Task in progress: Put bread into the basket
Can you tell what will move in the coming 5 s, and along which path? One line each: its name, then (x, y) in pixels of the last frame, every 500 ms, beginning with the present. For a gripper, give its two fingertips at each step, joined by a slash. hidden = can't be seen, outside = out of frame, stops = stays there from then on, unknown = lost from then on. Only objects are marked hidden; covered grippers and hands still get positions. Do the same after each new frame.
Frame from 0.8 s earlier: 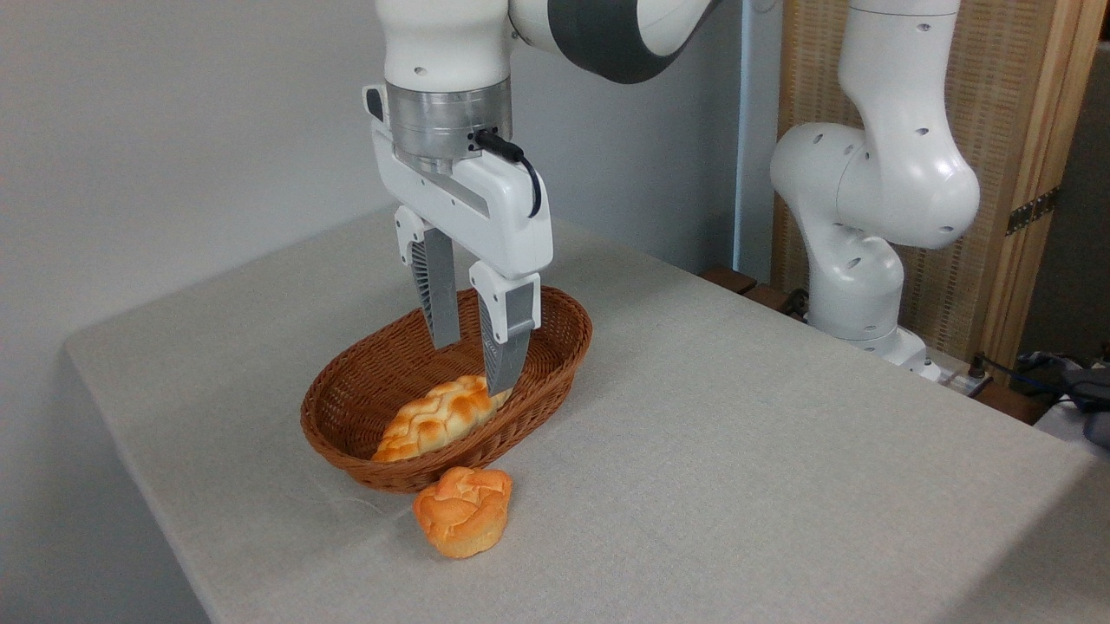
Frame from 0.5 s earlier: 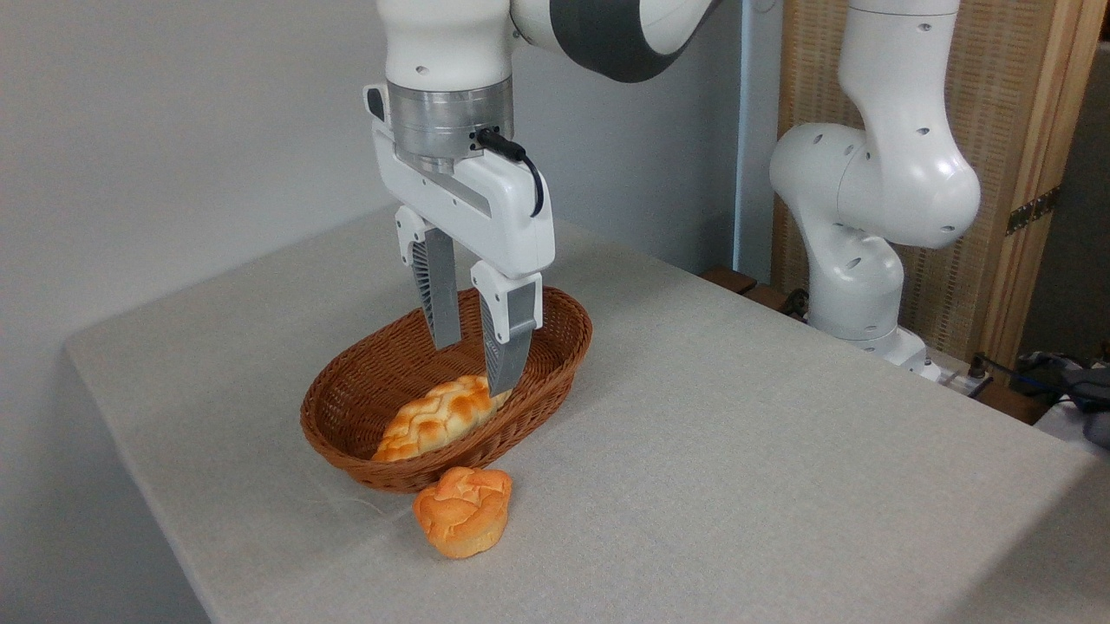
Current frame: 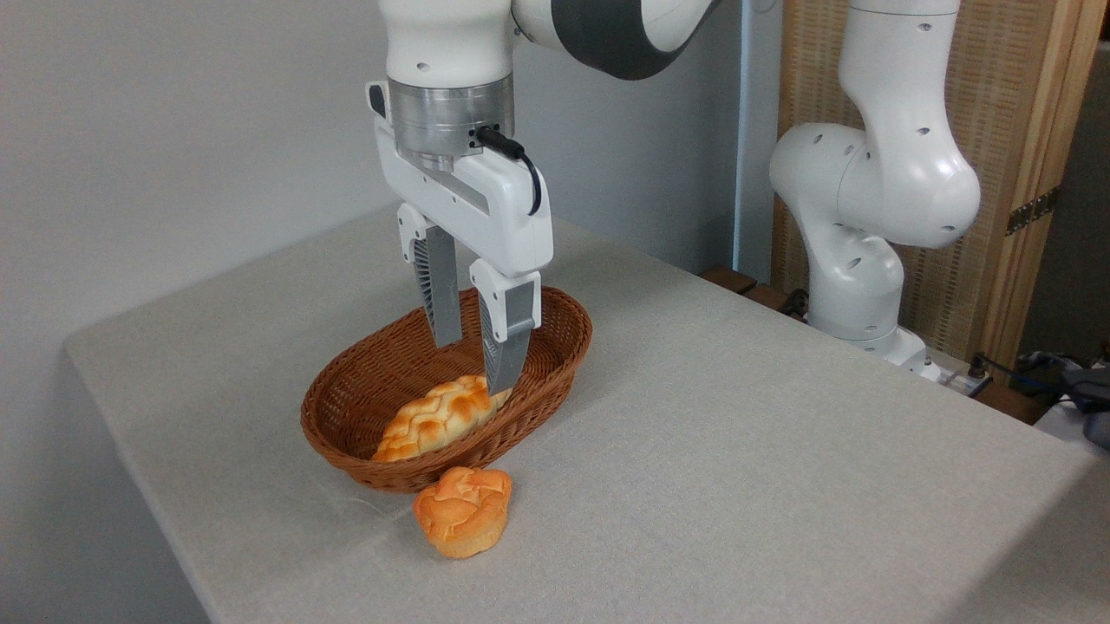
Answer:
round orange bread bun: (463, 511) (463, 511) (463, 511) (463, 511) (463, 511) (468, 507) (471, 505) (469, 506) (466, 506) (486, 526) (471, 497)
robot gripper: (498, 392)/(447, 345) (506, 413)/(472, 352) (478, 446)/(489, 382) (465, 476)/(515, 417) (445, 522)/(515, 468) (446, 544)/(518, 489) (453, 552)/(521, 499) (458, 550)/(518, 502) (470, 541)/(509, 508) (502, 551)/(525, 524) (489, 521)/(511, 493)

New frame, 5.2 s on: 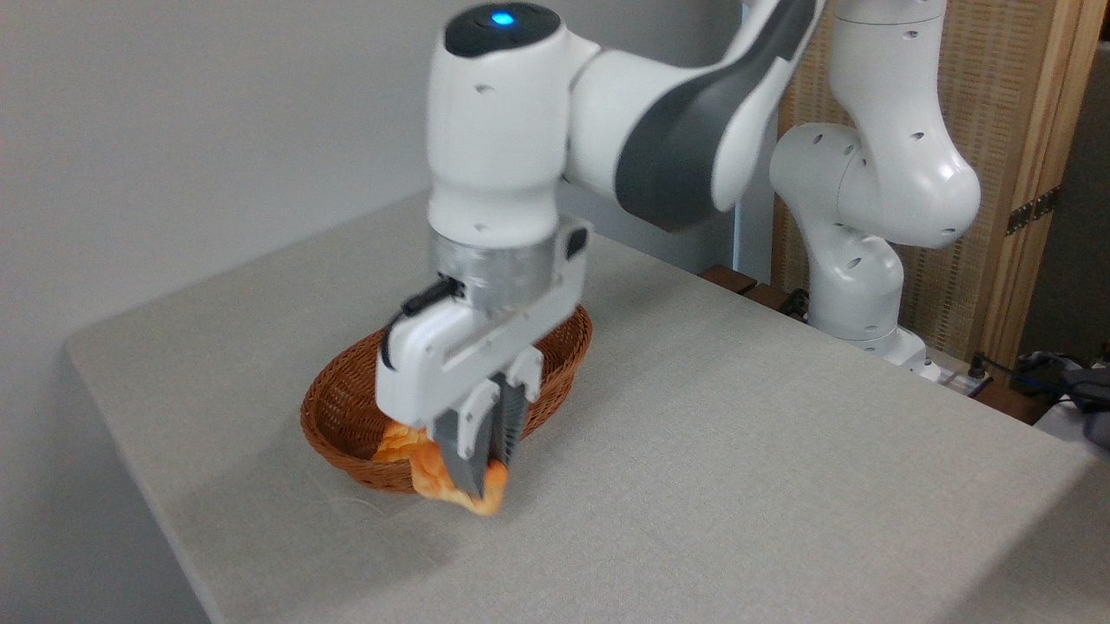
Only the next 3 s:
round orange bread bun: (458, 477) (398, 393) (382, 364) (397, 370) (435, 360) stops
robot gripper: (477, 499)/(499, 471) (418, 408)/(433, 381) (405, 368)/(399, 337) (423, 358)/(393, 322) (433, 366)/(390, 324) (413, 375)/(362, 326) (422, 354)/(367, 309)

